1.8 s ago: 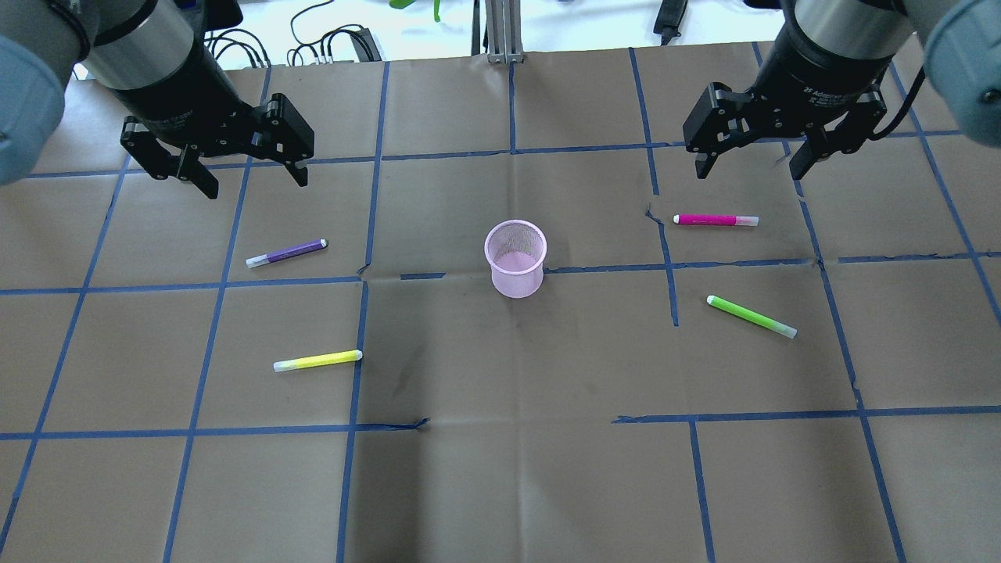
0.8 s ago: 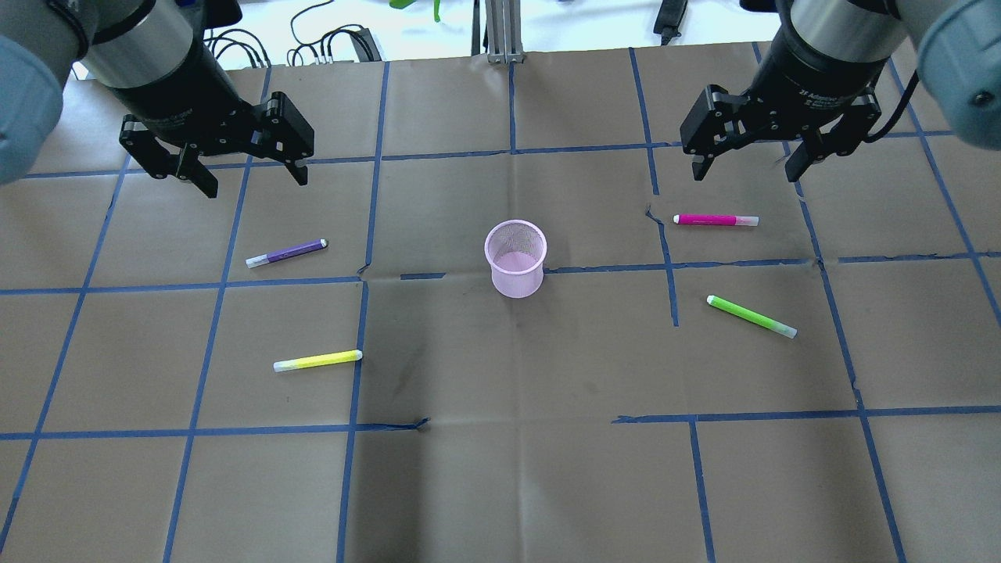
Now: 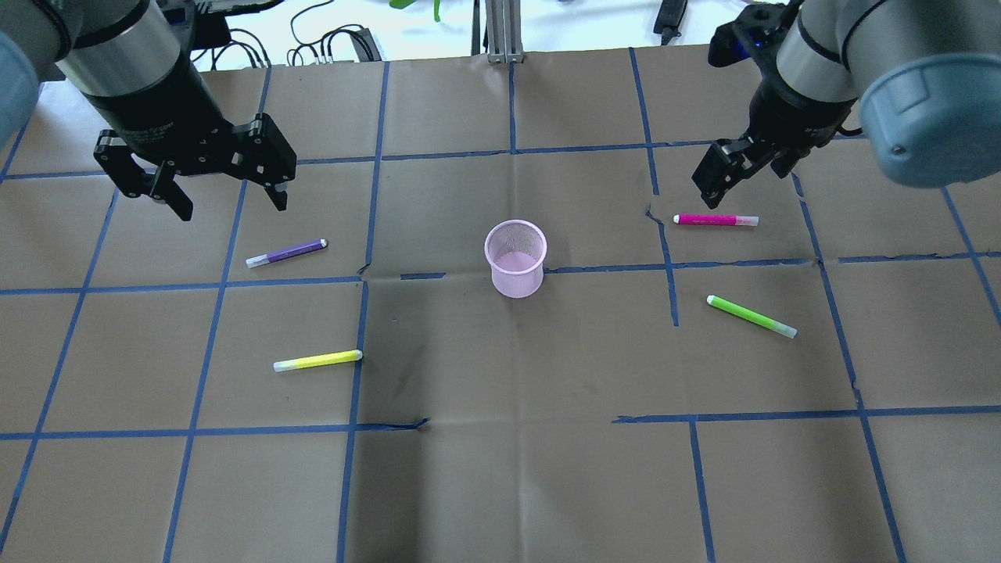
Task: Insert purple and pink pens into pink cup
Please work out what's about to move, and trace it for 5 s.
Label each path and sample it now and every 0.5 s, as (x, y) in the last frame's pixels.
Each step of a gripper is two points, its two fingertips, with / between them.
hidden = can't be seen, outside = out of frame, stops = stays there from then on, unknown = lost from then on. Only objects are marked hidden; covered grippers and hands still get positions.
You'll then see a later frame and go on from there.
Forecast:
robot's left gripper: (195, 215)/(281, 205) (190, 206)/(273, 181) (203, 193)/(262, 142) (231, 206)/(267, 149) (255, 218)/(264, 163) (259, 225)/(255, 178) (268, 241)/(267, 196) (274, 251)/(276, 209) (283, 253)/(284, 212) (294, 257)/(294, 215) (295, 264)/(295, 222)
robot's right gripper: (713, 197)/(780, 172) (701, 229)/(741, 185) (708, 243)/(724, 194) (711, 238)/(714, 190) (690, 244)/(688, 197) (687, 237)/(686, 193) (687, 235)/(686, 199) (688, 231)/(688, 199) (687, 234)/(687, 204) (687, 230)/(687, 213) (689, 218)/(689, 209)

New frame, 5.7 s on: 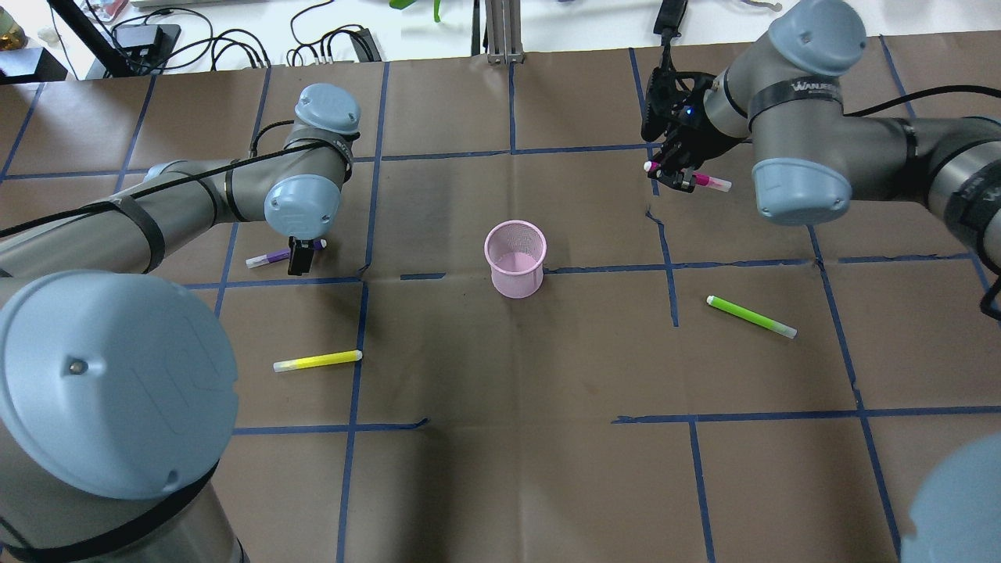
purple pen: (286, 253) (286, 254) (286, 254) (276, 244) (265, 233) (242, 211) (237, 192) (253, 176) (279, 169) (289, 170) (300, 170)
pink pen: (688, 177) (627, 151) (523, 139) (509, 177) (495, 213) (486, 229) (486, 241) (495, 246) (510, 251) stops
robot's left gripper: (293, 272)/(292, 231) (291, 267)/(291, 241) (291, 260)/(291, 249) (290, 256)/(290, 249) (271, 239)/(271, 231) (240, 220)/(242, 210) (242, 194)/(245, 183) (259, 180)/(262, 169) (290, 174)/(293, 162) (296, 175)/(299, 163) (299, 177)/(302, 165)
robot's right gripper: (645, 166)/(646, 155) (576, 128)/(579, 117) (507, 119)/(510, 106) (469, 169)/(472, 157) (472, 196)/(475, 185) (464, 211)/(467, 200) (461, 230)/(464, 219) (475, 228)/(478, 218) (476, 238)/(486, 210) (486, 230)/(510, 183) (576, 186)/(614, 146)

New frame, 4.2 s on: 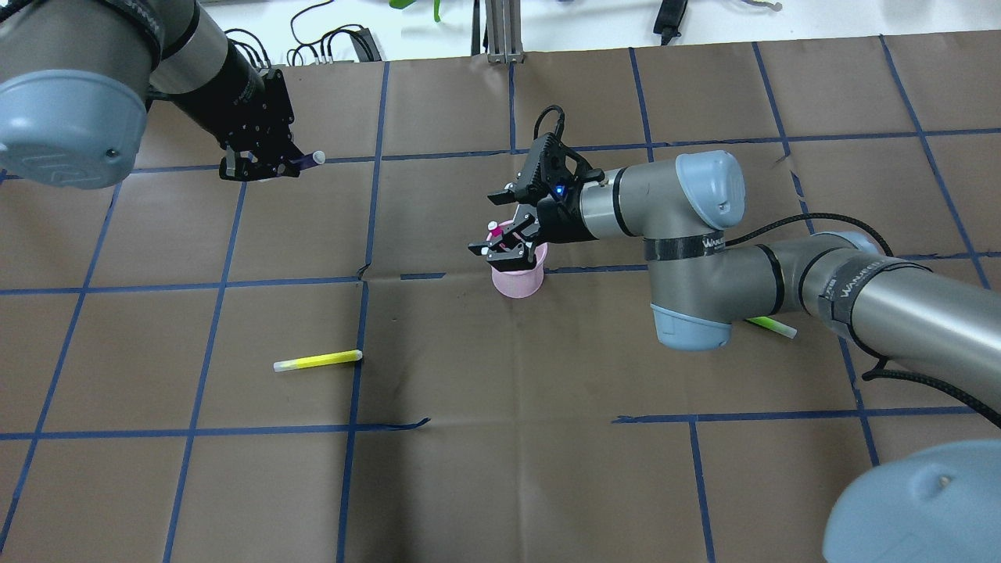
purple pen: (283, 169) (292, 170) (307, 168) (355, 161) (424, 153) (488, 149) (515, 175) (528, 218) (527, 243) (526, 258) (527, 255)
robot's left gripper: (294, 173)/(298, 162) (297, 176)/(300, 164) (309, 176)/(311, 164) (357, 172)/(357, 161) (425, 154)/(423, 144) (493, 150)/(490, 140) (532, 177)/(528, 167) (534, 222)/(530, 213) (537, 243)/(534, 234) (532, 253)/(521, 225) (510, 250)/(492, 195)
robot's right gripper: (475, 243)/(492, 201) (508, 210)/(536, 165) (631, 175)/(679, 141) (723, 177)/(804, 168) (732, 149)/(825, 154) (712, 164)/(799, 171) (706, 185)/(793, 188) (705, 190)/(791, 188) (711, 214)/(796, 203) (722, 214)/(810, 202) (720, 188)/(810, 181)

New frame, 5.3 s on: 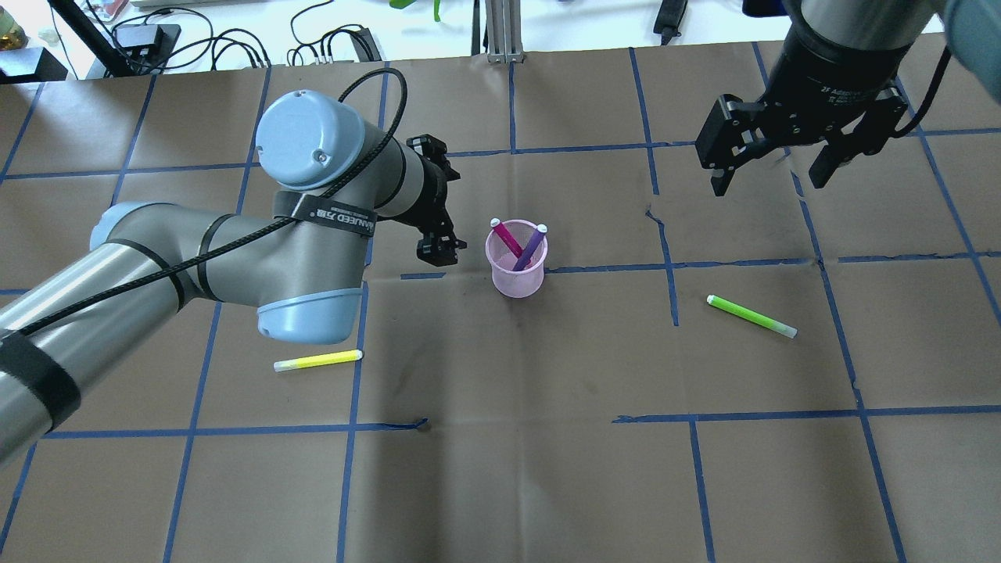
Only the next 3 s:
robot's left gripper: (466, 244)/(458, 183) (356, 253)/(383, 189) (281, 222)/(339, 174) (257, 214)/(332, 194) (249, 230)/(328, 222) (214, 228)/(296, 219) (210, 220)/(293, 211)

